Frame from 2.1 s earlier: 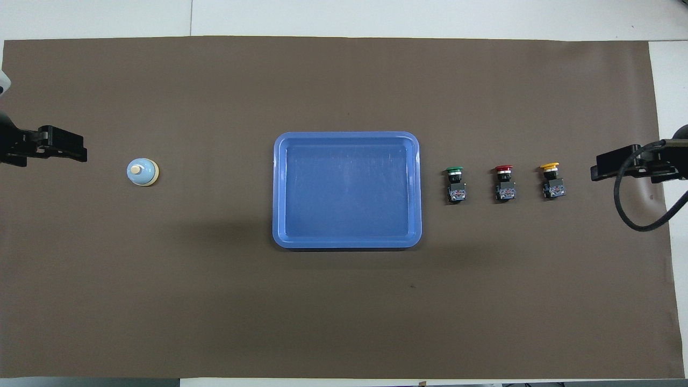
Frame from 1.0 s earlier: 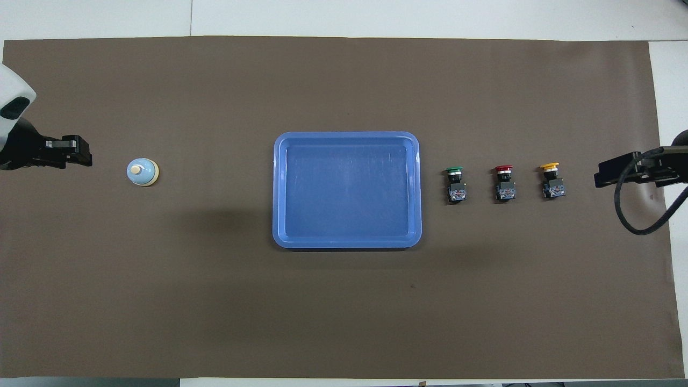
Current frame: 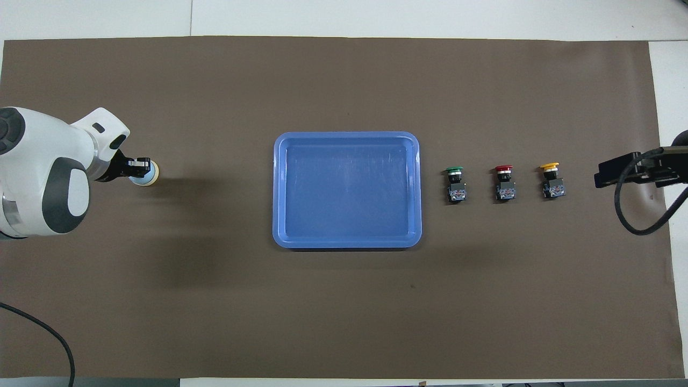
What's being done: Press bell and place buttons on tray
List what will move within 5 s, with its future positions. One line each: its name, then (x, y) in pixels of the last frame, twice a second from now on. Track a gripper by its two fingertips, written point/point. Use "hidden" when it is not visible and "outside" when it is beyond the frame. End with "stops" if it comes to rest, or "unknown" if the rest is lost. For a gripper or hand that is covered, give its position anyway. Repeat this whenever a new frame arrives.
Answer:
yellow push button: (553, 181) (553, 181) (553, 181) (553, 181) (553, 181) (553, 181) (553, 181) (552, 181) (544, 178) (512, 160) hidden
robot's left gripper: (140, 168)/(139, 168) (141, 167)/(139, 167) (119, 145)/(85, 148) (92, 161)/(41, 166) (96, 173)/(44, 177) stops
robot's right gripper: (658, 179)/(601, 180) (659, 179)/(601, 180) (657, 181)/(600, 182) (626, 169)/(575, 170) (601, 154)/(557, 157) (580, 175)/(541, 182) (575, 180)/(539, 186) (571, 182)/(538, 187) (560, 181)/(545, 183) (507, 172)/(489, 171) (398, 202)/(380, 201)

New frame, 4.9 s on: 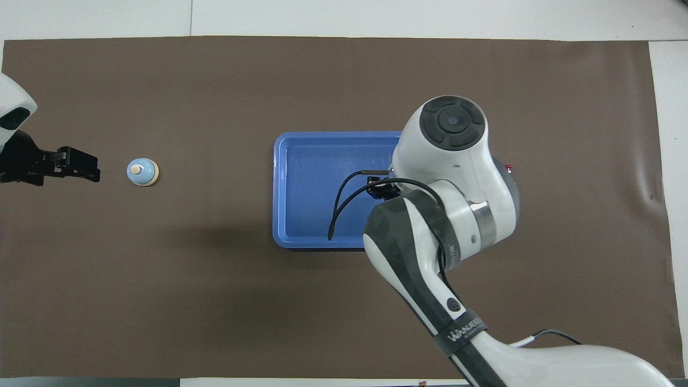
robot's left gripper: (92, 173)/(40, 177) (93, 172)/(41, 176) (80, 174)/(24, 178) stops
robot's right gripper: (409, 199)/(390, 197) (394, 204)/(377, 203) (397, 200)/(380, 198) (413, 198)/(377, 193) (499, 183)/(459, 180) (535, 180)/(497, 180) (529, 182)/(492, 183) (514, 189)/(496, 190) (506, 177)/(489, 177) (409, 181)/(391, 181) (366, 189)/(349, 188)

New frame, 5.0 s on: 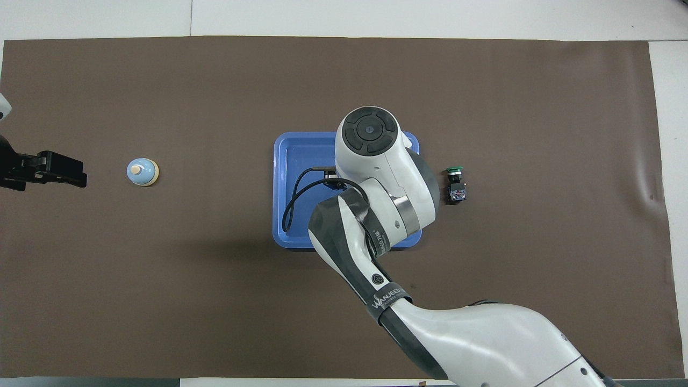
green push button: (456, 185) (456, 185) (456, 185) (456, 185) (456, 185) (456, 183) (458, 179) (397, 173) hidden hidden (319, 198)
robot's right gripper: (367, 189)/(349, 188) (368, 196)/(341, 194) (430, 172)/(389, 168) (483, 172)/(444, 172) (481, 179)/(443, 179) (479, 189)/(445, 190) (467, 187)/(451, 188) (408, 182)/(391, 181) (330, 198)/(313, 196) (330, 202)/(312, 200) (369, 190)/(327, 185)

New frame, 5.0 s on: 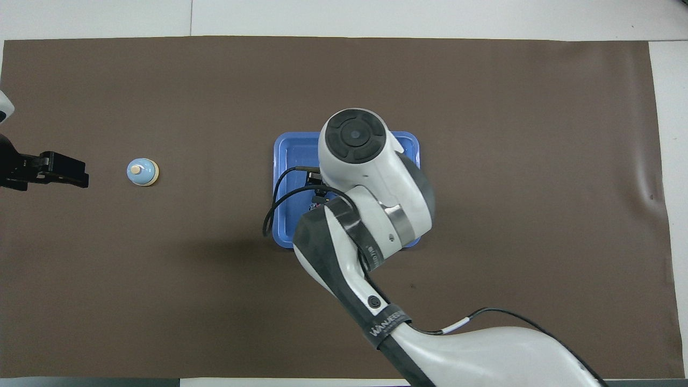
robot's left gripper: (79, 178)/(23, 182) (89, 173)/(68, 175) (113, 160)/(112, 160) (126, 163)/(126, 163) (136, 170)/(136, 170) (136, 167)/(125, 169) (103, 160)/(53, 166) (82, 187)/(27, 194) (80, 185)/(24, 193) (70, 177)/(13, 186) (64, 174)/(6, 183)
robot's right gripper: (366, 192)/(324, 187) (525, 163)/(472, 157) (659, 171)/(604, 170) (637, 185)/(584, 186) (649, 177)/(595, 179) (659, 178)/(604, 179) (674, 183)/(618, 182) (677, 184)/(619, 184) (655, 182)/(598, 185) stops

